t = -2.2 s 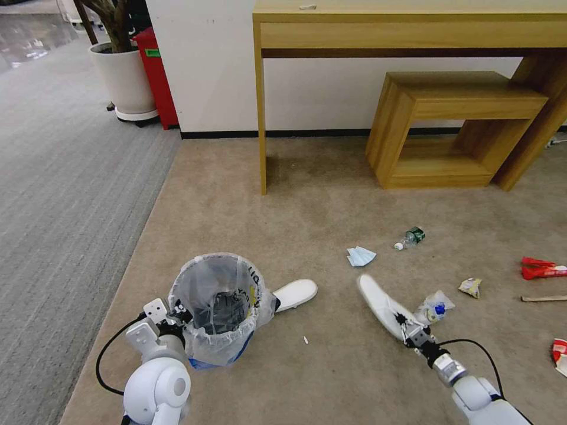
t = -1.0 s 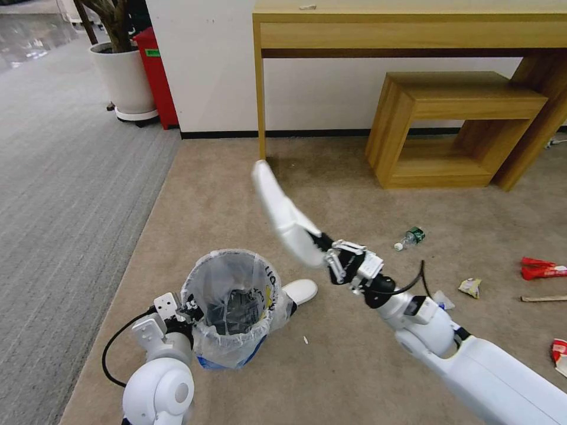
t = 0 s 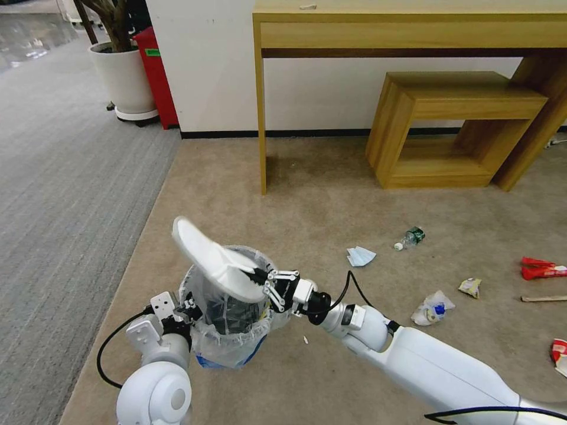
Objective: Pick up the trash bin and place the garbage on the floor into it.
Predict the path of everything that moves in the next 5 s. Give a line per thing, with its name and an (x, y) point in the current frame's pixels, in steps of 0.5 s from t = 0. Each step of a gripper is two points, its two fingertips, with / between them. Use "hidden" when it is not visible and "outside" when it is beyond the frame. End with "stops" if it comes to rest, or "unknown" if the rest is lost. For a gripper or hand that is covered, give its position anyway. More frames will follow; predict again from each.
white slipper: (220, 263) (220, 281) (221, 298) (221, 313) stops
robot's right gripper: (242, 269)/(242, 269) (240, 281)/(239, 285) (251, 270)/(239, 296) (303, 215)/(278, 241) (381, 261)/(352, 265) (360, 296)/(339, 289) (328, 310)/(311, 303) (305, 310)/(289, 303) (305, 304)/(289, 296) (315, 304)/(299, 296) (320, 301)/(306, 291)

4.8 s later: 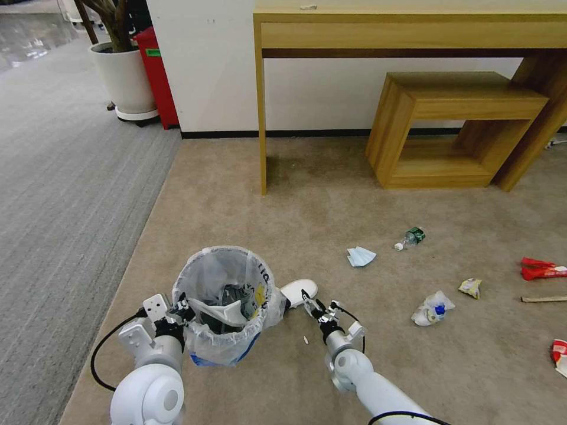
white slipper: (290, 297) (290, 297) (290, 296) (290, 295) (291, 295) (289, 287) (283, 214) (268, 223) (252, 232) (239, 240) (234, 247)
robot's right gripper: (318, 301)/(303, 291) (321, 300)/(306, 290) (316, 299)/(300, 289) (304, 297)/(291, 289) (300, 301)/(298, 300) (297, 290)/(297, 290) (298, 217)/(298, 217) (264, 216)/(264, 217) (261, 237)/(260, 237) (255, 246)/(255, 246) (248, 254)/(248, 254)

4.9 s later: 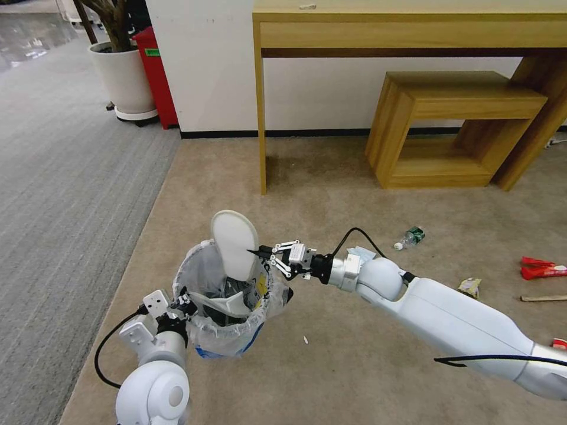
trash bin with plastic liner: (227, 297) (228, 296) (229, 295) (228, 299) (228, 302) (229, 308) (226, 316) (226, 316) (226, 313) stops
white slipper: (222, 305) (222, 303) (218, 306) (217, 310) (216, 314) (216, 319) (210, 324) (209, 322) (210, 319) stops
white slipper: (235, 245) (229, 256) (221, 290) (220, 294) (219, 299) (218, 305) (213, 311) (213, 310) stops
crumpled white and blue plastic bag: hidden hidden (432, 309) (432, 309) (432, 309) (432, 309) (432, 309) (432, 309) (425, 305) (413, 299) (383, 286)
light blue face mask: (361, 256) (361, 256) (361, 256) (361, 256) (361, 256) (361, 256) (361, 256) (361, 256) (354, 255) (342, 252) (313, 249)
robot's right gripper: (250, 250)/(250, 251) (245, 260)/(244, 263) (251, 246)/(243, 270) (331, 195)/(301, 212) (410, 225)/(376, 227) (447, 244)/(407, 243) (478, 258)/(433, 256) (491, 265)/(443, 263) (482, 267)/(436, 267) (479, 263)/(435, 263) (478, 262)/(435, 262)

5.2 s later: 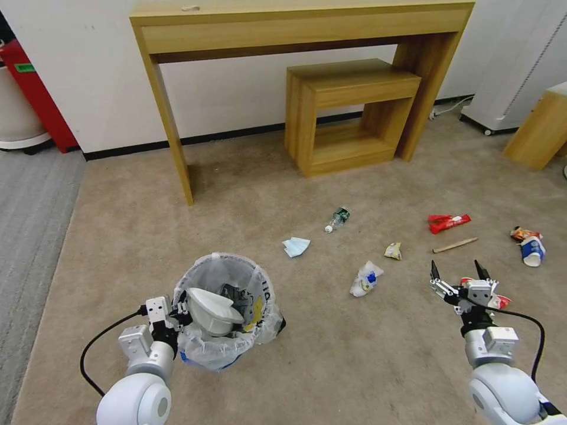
crumpled white and blue plastic bag: (367, 279) (368, 280) (370, 288) (372, 298) (373, 301) (374, 302) (372, 302) (362, 299) (352, 296) (346, 294) (328, 255)
light blue face mask: (296, 247) (297, 248) (297, 254) (298, 261) stops
robot's right gripper: (476, 262)/(433, 263) (473, 262)/(433, 262) (471, 260)/(433, 261) (467, 262)/(431, 263) (445, 272)/(407, 274) (438, 306)/(404, 297) (413, 308)/(382, 301) (387, 308)/(358, 304) (371, 304)/(347, 303) (360, 303)/(351, 304) (338, 263)/(338, 263)

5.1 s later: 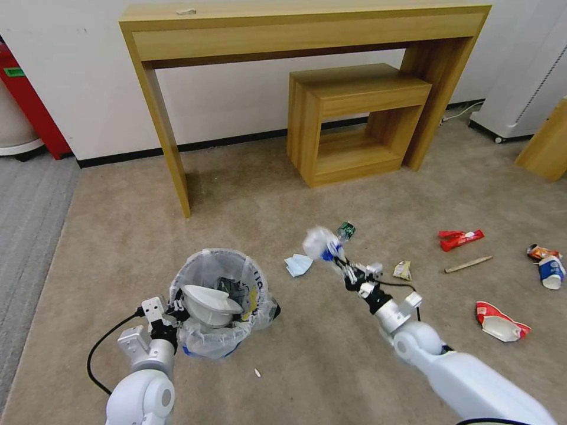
trash bin with plastic liner: (221, 303) (226, 300) (223, 294) (226, 294) (231, 297) (235, 298) (236, 298) (237, 298) (232, 302) (226, 305) (181, 309)
white slipper: (208, 309) (214, 306) (212, 301) (215, 301) (219, 305) (221, 306) (221, 306) (222, 306) (217, 309) (210, 313) (166, 317)
white slipper: (212, 299) (218, 296) (217, 291) (219, 290) (222, 295) (224, 296) (225, 296) (225, 297) (220, 299) (213, 303) (168, 305)
crumpled white and blue plastic bag: (323, 245) (280, 231) (241, 261) (230, 272) (241, 278) (261, 279) (260, 287) (258, 295) (253, 300) (246, 304) (203, 306)
robot's left gripper: (182, 292)/(182, 292) (187, 286)/(188, 286) (183, 282)/(183, 281) (187, 282)/(187, 281) (191, 285)/(191, 285) (194, 285)/(195, 285) (200, 283)/(200, 283) (198, 284)/(198, 284) (195, 287)/(195, 287) (183, 291)/(184, 291) (137, 294)/(137, 294)
robot's right gripper: (333, 252)/(333, 252) (277, 233)/(276, 233) (243, 270)/(243, 270) (255, 267)/(246, 279) (273, 252)/(253, 276) (281, 249)/(259, 275) (278, 251)/(256, 276) (276, 243)/(254, 270) (348, 196)/(317, 206) (429, 210)/(393, 213) (433, 218)/(397, 222)

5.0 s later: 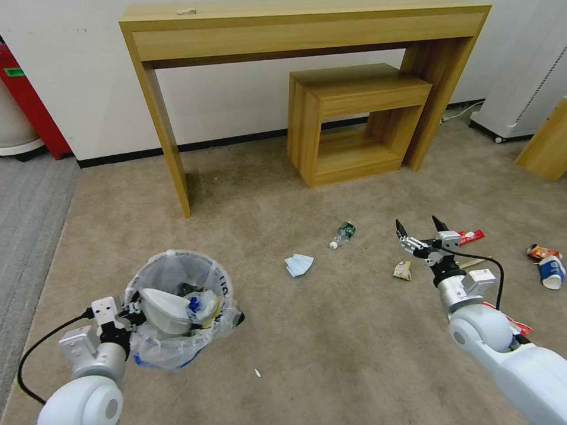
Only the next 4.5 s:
light blue face mask: (299, 265) (299, 265) (299, 265) (299, 277) (300, 289) stops
robot's right gripper: (433, 218)/(397, 222) (425, 224)/(389, 229) (428, 233)/(391, 239) (425, 232)/(389, 237) (414, 235)/(379, 242) (369, 276)/(338, 281) (329, 287)/(301, 296) (324, 294)/(298, 303) (320, 294)/(294, 303) (318, 294)/(298, 301)

